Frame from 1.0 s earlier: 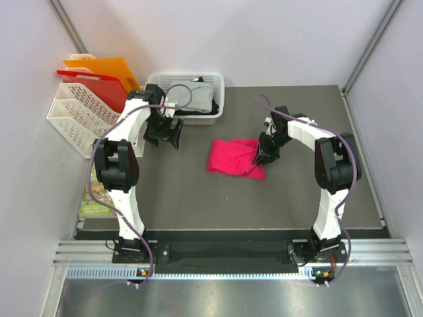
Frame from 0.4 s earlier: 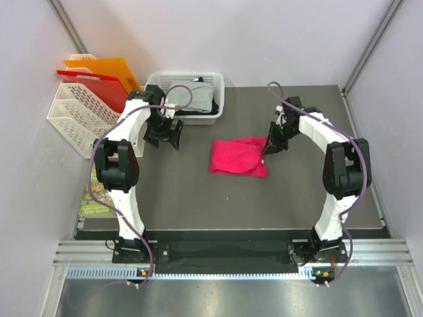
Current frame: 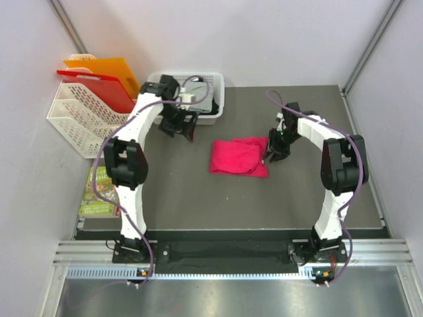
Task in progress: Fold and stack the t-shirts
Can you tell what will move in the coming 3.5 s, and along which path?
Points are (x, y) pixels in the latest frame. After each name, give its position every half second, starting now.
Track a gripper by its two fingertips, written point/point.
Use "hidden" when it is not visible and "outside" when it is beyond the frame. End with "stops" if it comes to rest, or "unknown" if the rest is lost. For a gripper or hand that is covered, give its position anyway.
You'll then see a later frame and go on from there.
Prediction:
red t-shirt: (239, 157) (239, 157) (239, 157) (238, 157) (263, 143) (300, 124) (317, 113) (320, 110)
robot's left gripper: (175, 137)/(192, 142) (215, 146)/(230, 155) (215, 150)/(230, 159) (215, 151)/(230, 160) (200, 143)/(216, 155) (157, 159)/(176, 166) (154, 162)/(172, 169) (154, 160)/(173, 167)
robot's right gripper: (264, 159)/(270, 161) (261, 148)/(276, 158) (251, 143)/(262, 154) (248, 155)/(251, 157) (264, 147)/(264, 147) (321, 125)/(321, 125) (336, 109)/(337, 112) (326, 109)/(337, 126)

